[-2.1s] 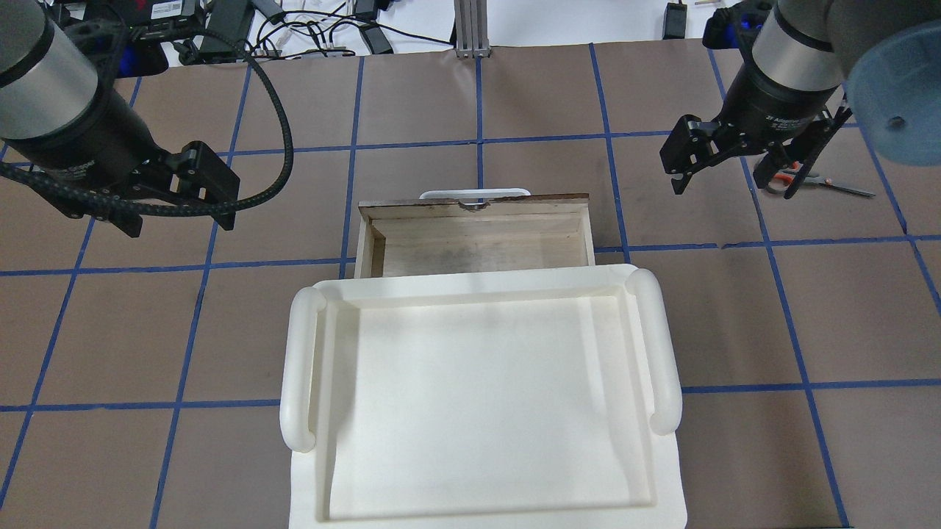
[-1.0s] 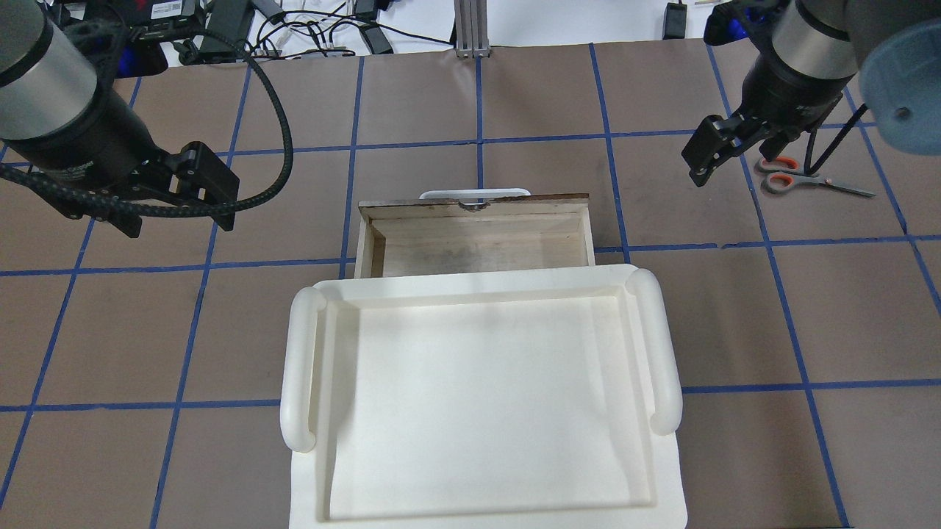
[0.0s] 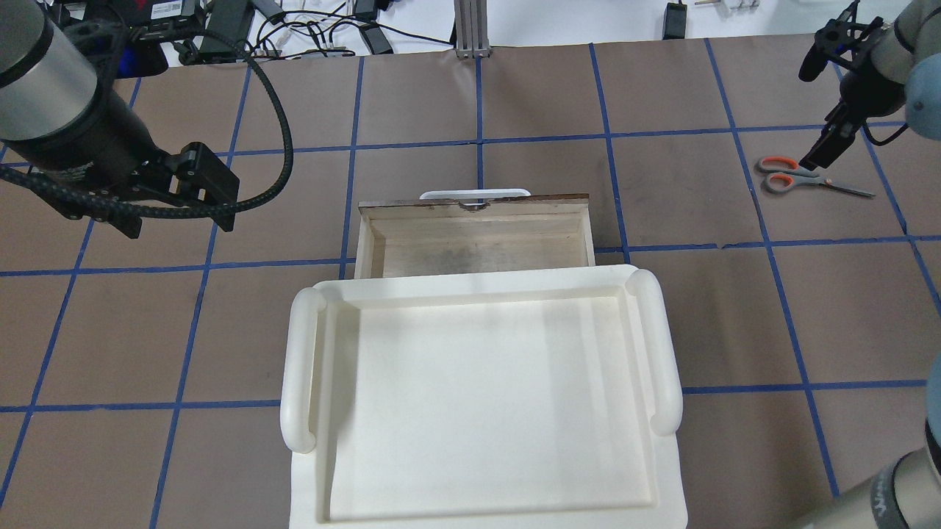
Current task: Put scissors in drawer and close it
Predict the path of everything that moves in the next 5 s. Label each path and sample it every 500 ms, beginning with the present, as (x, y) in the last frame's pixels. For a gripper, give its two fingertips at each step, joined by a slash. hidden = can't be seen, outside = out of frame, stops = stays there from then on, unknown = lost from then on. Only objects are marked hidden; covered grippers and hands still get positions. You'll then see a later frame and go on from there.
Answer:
orange-handled scissors: (809, 179) (809, 179) (809, 179) (809, 179) (809, 179) (809, 179) (809, 179) (812, 176) (816, 154) (780, 116) (676, 132)
robot's right gripper: (806, 165)/(831, 124) (819, 177)/(841, 140) (819, 188)/(837, 154) (815, 191)/(832, 158) (814, 189)/(829, 160) (813, 192)/(828, 164) (817, 192)/(827, 174) (825, 188)/(829, 181) (836, 166)/(839, 159) (796, 122)/(798, 113) (687, 111)/(687, 101)

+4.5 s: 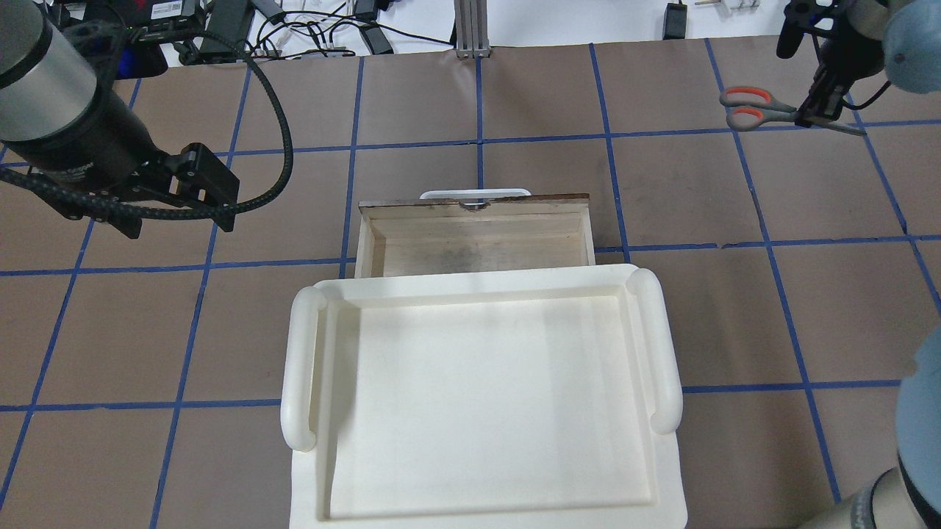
orange-handled scissors: (787, 115) (682, 131) (577, 147) (515, 171) (498, 202) (481, 233) (481, 241) (481, 244) (484, 256) stops
robot's left gripper: (140, 230)/(227, 223) (140, 230)/(226, 223) (139, 230)/(226, 223) (139, 230)/(226, 223) (139, 230)/(225, 223) (138, 229)/(224, 223) (138, 230)/(224, 223) (138, 229)/(224, 224) (139, 229)/(224, 225) (141, 227)/(227, 221) (164, 194)/(245, 185)
robot's right gripper: (800, 124)/(803, 115) (694, 110)/(694, 100) (582, 140)/(582, 129) (522, 182)/(521, 171) (509, 212)/(508, 201) (504, 233)/(503, 223) (505, 244)/(504, 233) (504, 248)/(503, 238) (499, 262)/(496, 219) (501, 235)/(517, 179) (526, 188)/(575, 149)

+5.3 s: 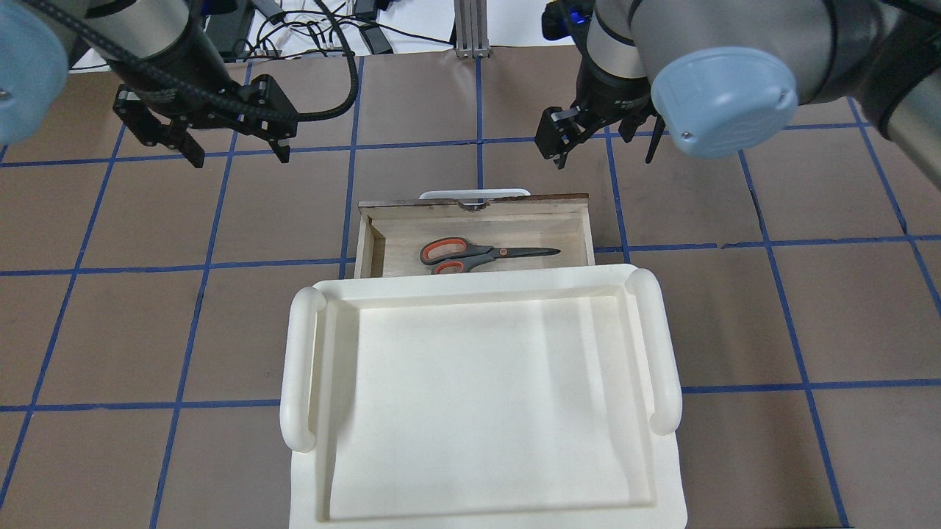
orange-handled scissors: (484, 256) (484, 256) (484, 256) (484, 256) (484, 256) (484, 256) (483, 264) (483, 277) (482, 284) hidden hidden
wooden drawer with white handle: (475, 244) (475, 244) (475, 244) (475, 244) (475, 244) (475, 244) (474, 253) (474, 265) (473, 287) (473, 310) hidden
robot's left gripper: (203, 161)/(282, 156) (306, 142)/(378, 139) (386, 160)/(451, 155) (420, 161)/(480, 156) (435, 176)/(493, 175) (443, 175)/(499, 176) (445, 183)/(500, 184) (443, 199)/(499, 200) (437, 232)/(496, 231) (427, 276)/(489, 274) (428, 285)/(490, 282)
robot's right gripper: (561, 163)/(623, 140) (640, 144)/(708, 135) (655, 142)/(725, 136) stops

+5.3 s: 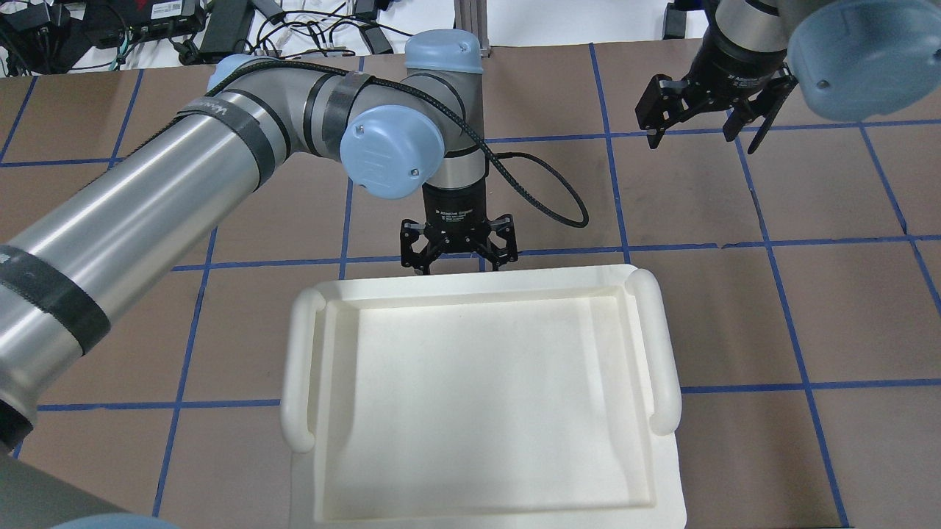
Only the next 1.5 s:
robot's left gripper: (429, 286)/(491, 283) (433, 246)/(495, 241) (365, 182)/(434, 174) (255, 172)/(332, 163)

